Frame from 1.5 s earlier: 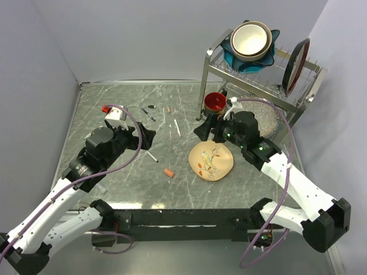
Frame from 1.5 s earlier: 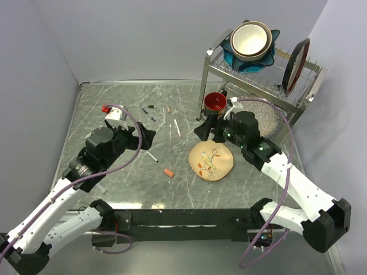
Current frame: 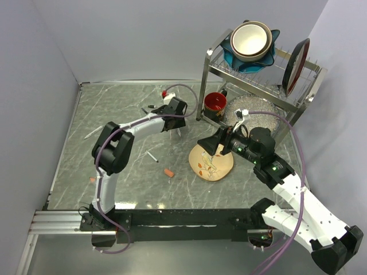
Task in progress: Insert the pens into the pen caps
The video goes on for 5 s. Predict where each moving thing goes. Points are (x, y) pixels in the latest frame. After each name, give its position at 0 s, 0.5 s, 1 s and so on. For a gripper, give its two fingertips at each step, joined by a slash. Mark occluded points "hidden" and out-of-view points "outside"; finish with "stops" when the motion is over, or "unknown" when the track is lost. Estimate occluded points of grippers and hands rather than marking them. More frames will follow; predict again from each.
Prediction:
white pen with peach tip: (177, 128) hidden hidden hidden (182, 147) (180, 155) (179, 159) (180, 160) (184, 157) (188, 153) (194, 152)
robot's left gripper: (172, 125)/(181, 123) (175, 127)/(180, 126) (174, 135)/(174, 135) (179, 137)/(179, 137) (181, 149)/(181, 149) (180, 154)/(180, 154) (181, 158)/(181, 158) (182, 160)/(182, 160) (178, 152)/(187, 150) (159, 104)/(169, 100) (164, 98)/(174, 97)
robot's right gripper: (198, 141)/(211, 137) (198, 141)/(211, 137) (200, 141)/(214, 136) (201, 143)/(214, 135) (194, 146)/(204, 131) (187, 158)/(190, 144) (183, 159)/(185, 148) (180, 157)/(181, 153) (179, 161)/(179, 159) (186, 155)/(187, 152) (184, 164)/(186, 162)

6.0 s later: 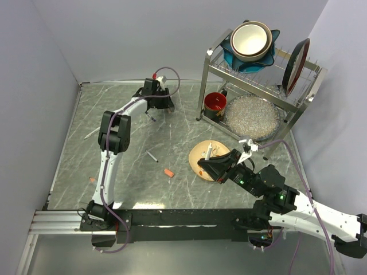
white pen with peach tip: (209, 153) (210, 155) (208, 156) (209, 156) (209, 156) (210, 157) (209, 157) (201, 158) (182, 161) (173, 159) (170, 159)
peach pen cap: (169, 109) (170, 117) (173, 119) hidden hidden hidden hidden hidden (175, 133) (170, 137) (168, 140)
robot's left gripper: (169, 107)/(174, 107) (168, 115)/(171, 115) (169, 112)/(175, 114) (172, 114)/(179, 117) (172, 117)/(176, 119) (170, 119)/(174, 121) (170, 121)/(170, 121) (166, 136)/(166, 135) (175, 136)/(175, 136) (170, 141)/(170, 141) (167, 143)/(167, 143)
robot's right gripper: (197, 161)/(199, 160) (199, 163)/(200, 162) (197, 165)/(198, 164) (198, 166)/(199, 165) (198, 166)/(199, 165) (199, 167)/(200, 165) (199, 167)/(200, 165) (193, 168)/(194, 167) (177, 173)/(178, 172) (166, 170)/(167, 169) (164, 170)/(166, 169)

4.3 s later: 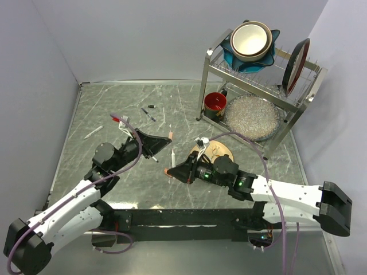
white pen with peach tip: (174, 159) (171, 159) (170, 160) (169, 158) (168, 154) (170, 152) (171, 153) (171, 155) (170, 153) (170, 150) (170, 148)
peach pen cap: (170, 136) (168, 139) (168, 140) (169, 140) (167, 142) (170, 141) (170, 142) (170, 144) (169, 142) (167, 140) (167, 138)
robot's left gripper: (170, 139)/(170, 139) (168, 143)/(168, 143) (167, 143)/(167, 143) (168, 144)/(168, 144) (166, 147)/(166, 147) (162, 146)/(167, 151) (167, 133)/(174, 138) (175, 140)/(175, 140) (174, 139)/(175, 139) (171, 134)/(171, 134) (172, 135)/(172, 135)
robot's right gripper: (167, 171)/(169, 170) (165, 170)/(166, 168) (164, 171)/(165, 170) (162, 169)/(164, 168) (162, 166)/(163, 165) (163, 163)/(165, 161) (164, 165)/(165, 163) (165, 166)/(167, 165) (167, 163)/(168, 161) (165, 158)/(167, 156) (167, 158)/(168, 156)

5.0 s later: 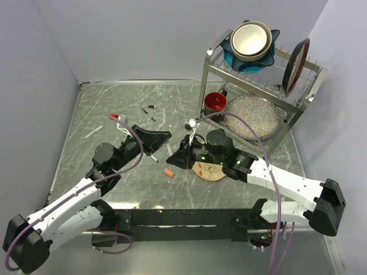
white pen with peach tip: (170, 149) (177, 136) (174, 143) (174, 148) stops
peach pen cap: (167, 139) (176, 127) (174, 132) (173, 137) stops
white pen with black tip: (152, 156) (152, 156) (152, 156) (152, 156) (152, 156) (152, 156) (152, 156) (152, 156) (152, 156) (157, 158) (171, 150)
robot's left gripper: (172, 136)/(172, 136) (180, 124)/(180, 124) (175, 124)/(175, 124) (176, 135)/(176, 135) (170, 137)/(173, 136) (157, 131)/(165, 128) (143, 146)/(149, 140) (145, 155)/(151, 151) (148, 153)/(150, 151) (153, 152)/(153, 152) (170, 140)/(170, 140)
robot's right gripper: (167, 158)/(168, 157) (169, 146)/(173, 141) (183, 165)/(192, 151) (184, 164)/(194, 151) (186, 163)/(196, 151) (189, 160)/(200, 149) (193, 157)/(205, 149) (192, 160)/(204, 151) (191, 160)/(203, 152) (187, 161)/(200, 153) (179, 163)/(188, 158)

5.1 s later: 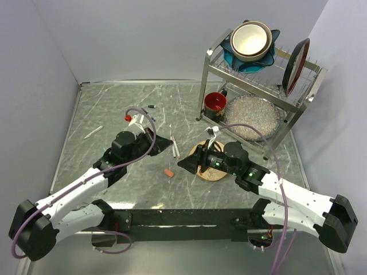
white pen with black tip: (173, 149) (174, 153) (175, 159) (186, 154) (196, 155) (198, 154) stops
small black pen cap: (151, 107) (151, 107) (151, 107) (151, 107) hidden (151, 107) hidden hidden hidden hidden (158, 81)
robot's left gripper: (172, 141)/(172, 141) (173, 147)/(173, 147) (175, 150)/(176, 150) (160, 121)/(175, 121) (149, 104)/(163, 103) (149, 100)/(161, 101) (148, 103)/(159, 105) (149, 103)/(156, 105) (151, 104)/(153, 105) (151, 105)/(152, 105) (158, 76)/(159, 76)
robot's right gripper: (178, 163)/(185, 159) (172, 161)/(176, 159) (172, 160)/(172, 160) (182, 157)/(183, 157) (191, 158)/(192, 157) (193, 157)/(194, 157) stops

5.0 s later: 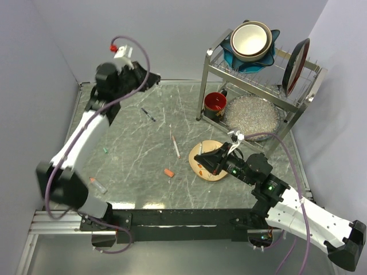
white pen with black tip: (200, 153) (189, 158) (177, 162) stops
small black pen cap: (158, 81) (165, 108) (172, 135) (175, 140) (177, 141) (179, 142) (178, 142) (178, 142) (178, 143) (178, 144) (178, 147)
robot's left gripper: (158, 77)/(160, 77) (176, 130)/(177, 131) (174, 135)/(174, 135) (173, 136)/(174, 136) (179, 138)/(179, 139) (179, 138)/(179, 139) (180, 139)/(180, 140) (178, 139)/(179, 139) (178, 139)/(178, 139) (178, 140)/(179, 140) (178, 144)/(179, 145)
robot's right gripper: (195, 156)/(196, 155) (177, 168)/(178, 168) (172, 168)/(173, 167) (171, 167)/(172, 166) (171, 167)/(172, 166) (173, 165)/(173, 165) stops

